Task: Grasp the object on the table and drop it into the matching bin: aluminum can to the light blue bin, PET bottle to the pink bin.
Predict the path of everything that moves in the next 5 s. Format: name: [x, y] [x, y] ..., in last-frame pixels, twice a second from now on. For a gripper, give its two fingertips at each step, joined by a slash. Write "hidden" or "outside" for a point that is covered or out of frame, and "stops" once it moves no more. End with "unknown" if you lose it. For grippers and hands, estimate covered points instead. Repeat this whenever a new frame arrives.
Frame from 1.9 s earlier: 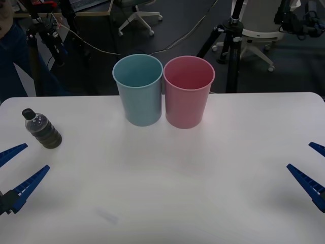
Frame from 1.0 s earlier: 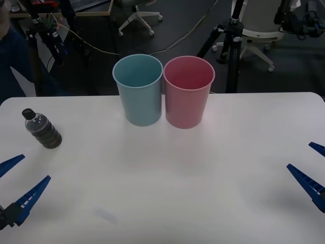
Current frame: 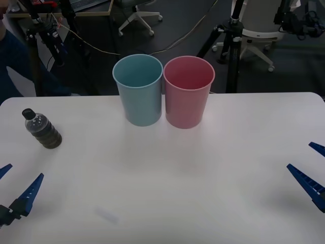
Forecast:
robot's left gripper: [40, 176]/[10, 167] [49, 171]/[22, 163] [48, 161]/[21, 155] [52, 152]/[25, 146] [49, 145]/[21, 141] [53, 138]/[27, 135] [49, 131]/[22, 129] [56, 128]/[30, 126] [57, 127]/[31, 125] [54, 124]/[36, 123] [48, 123]/[43, 123]

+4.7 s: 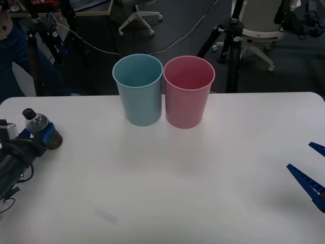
plastic bottle with black cap: [44, 131] [44, 134] [46, 140] [50, 149] [56, 148] [66, 134] [87, 107] [107, 79] [131, 57] [156, 38] [176, 30]
robot's left gripper: [49, 124]/[40, 123] [50, 123]/[44, 123] [50, 131]/[44, 130] [58, 142]/[52, 140] [63, 143]/[58, 138] [76, 130]/[70, 125] [90, 111]/[85, 104] [117, 78]/[113, 72] [145, 47]/[141, 42] [166, 27]/[161, 23] [189, 25]/[184, 22]

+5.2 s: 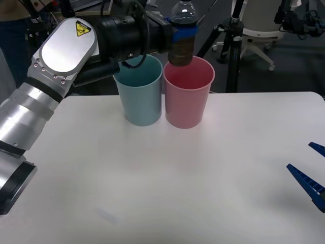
plastic bottle with black cap: [183, 30] [197, 33] [195, 54] [192, 75] [189, 97] [182, 102] [181, 99] [181, 97] stops
robot's left gripper: [194, 25]/[189, 22] [208, 28]/[202, 25] [211, 31]/[205, 28] [220, 32]/[195, 21] [221, 32]/[194, 20] [217, 34]/[190, 20] [198, 39]/[175, 22] [176, 37]/[155, 20] [148, 47]/[130, 30] [120, 65]/[103, 47] [99, 78]/[81, 63]

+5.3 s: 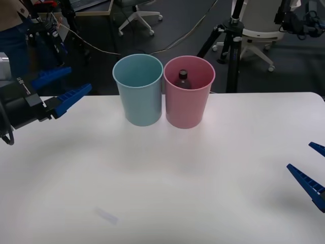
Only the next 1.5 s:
robot's left gripper: [88, 86]/[70, 70] [71, 127]/[52, 107] [62, 153]/[44, 134] [57, 172]/[38, 151]

